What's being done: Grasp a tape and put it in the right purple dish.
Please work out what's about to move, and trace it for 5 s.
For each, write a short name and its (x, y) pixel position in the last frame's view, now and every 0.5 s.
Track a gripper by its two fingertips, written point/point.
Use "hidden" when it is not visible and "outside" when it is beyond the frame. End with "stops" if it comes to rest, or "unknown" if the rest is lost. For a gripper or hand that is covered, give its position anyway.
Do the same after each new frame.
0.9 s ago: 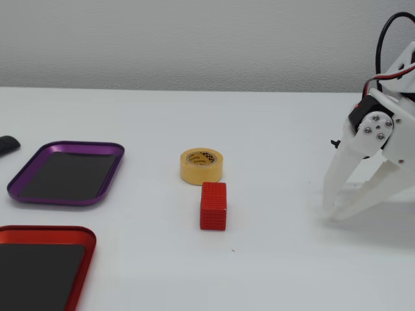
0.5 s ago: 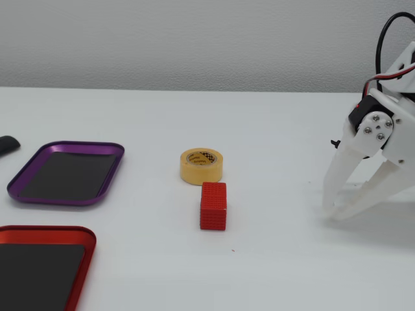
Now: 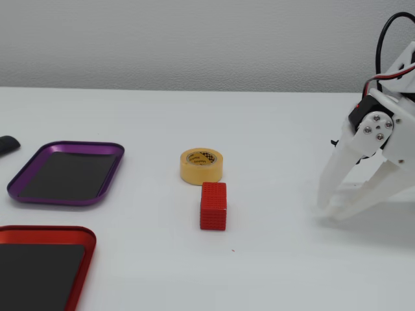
yellow tape roll: (202, 167) (202, 167) (202, 167) (202, 167) (202, 167) (202, 167) (219, 169) (213, 122) (157, 94) (101, 112) (68, 154)
white robot gripper: (322, 207)/(336, 218) (293, 190)/(313, 204) (246, 165)/(281, 177) (207, 144)/(256, 153) (205, 139)/(255, 150) (206, 152)/(255, 164) (225, 170)/(258, 178) (222, 128)/(238, 139) (167, 102)/(175, 121) (110, 120)/(121, 136) (92, 143)/(115, 154)

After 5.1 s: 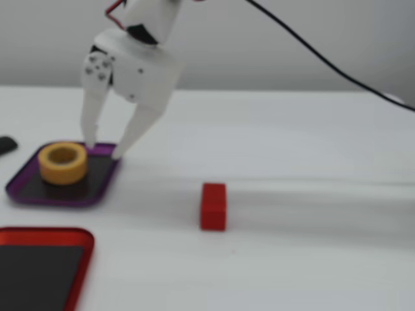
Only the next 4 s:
white robot gripper: (90, 147)/(115, 157) (101, 122)/(147, 133) outside (292, 21)/(334, 66) (279, 168)/(316, 196) (302, 185)/(315, 198) (310, 189)/(316, 198) stops

